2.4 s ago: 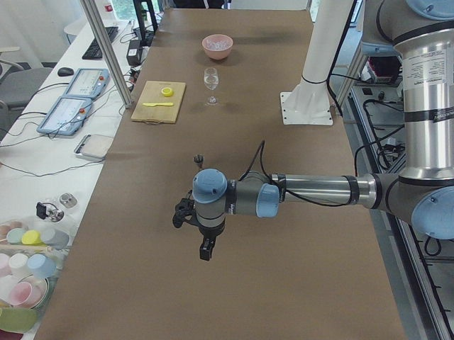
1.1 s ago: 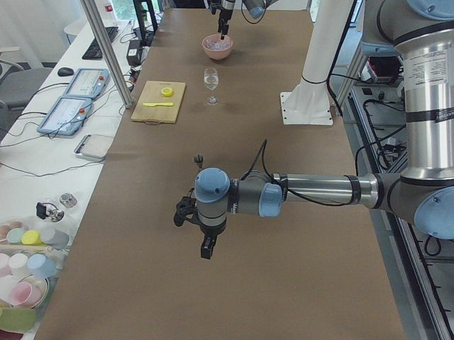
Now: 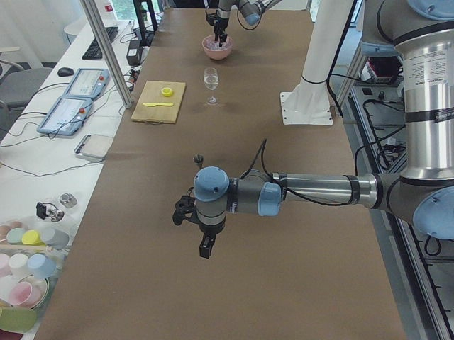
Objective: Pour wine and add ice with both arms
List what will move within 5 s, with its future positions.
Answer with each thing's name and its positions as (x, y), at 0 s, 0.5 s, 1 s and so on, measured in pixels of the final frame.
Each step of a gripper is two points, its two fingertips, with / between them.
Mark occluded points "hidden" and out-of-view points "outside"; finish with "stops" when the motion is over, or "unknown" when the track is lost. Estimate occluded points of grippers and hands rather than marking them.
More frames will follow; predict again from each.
clear ice cube: (219, 46) (217, 45) (214, 42) (210, 39) (206, 35) (207, 46) (210, 60) (210, 64) (211, 65) (211, 70) (211, 80)
robot's right gripper: (220, 48)/(216, 43) (218, 46)/(216, 44) (216, 44)/(215, 42) (212, 37)/(210, 35) (206, 35)/(206, 34) (207, 48)/(207, 47) (210, 60)/(211, 60) (213, 65)/(214, 65) stops

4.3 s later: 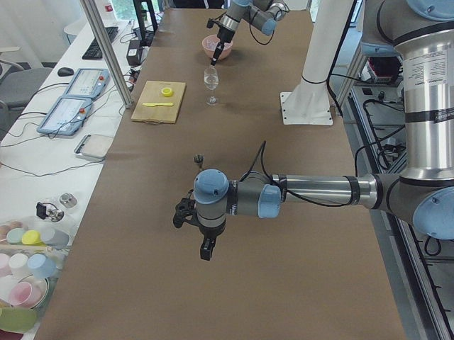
clear ice cube: (211, 66) (211, 77) (211, 81) stops
robot's left gripper: (209, 255)/(217, 231) (209, 256)/(217, 231) (209, 256)/(217, 231) (209, 256)/(217, 231) (210, 255)/(218, 230) (214, 252)/(218, 227) (216, 251)/(219, 225) (215, 250)/(219, 224) (216, 250)/(219, 224) (216, 253)/(219, 227) (218, 258)/(221, 232)
robot's right gripper: (212, 66)/(213, 65) (212, 66)/(212, 65) (212, 66)/(213, 62) (211, 63)/(212, 58) (203, 46)/(204, 39) (205, 28)/(204, 20) (216, 13)/(213, 6) (236, 8)/(233, 1) (235, 6)/outside (232, 7)/(231, 1) (231, 7)/(230, 1)

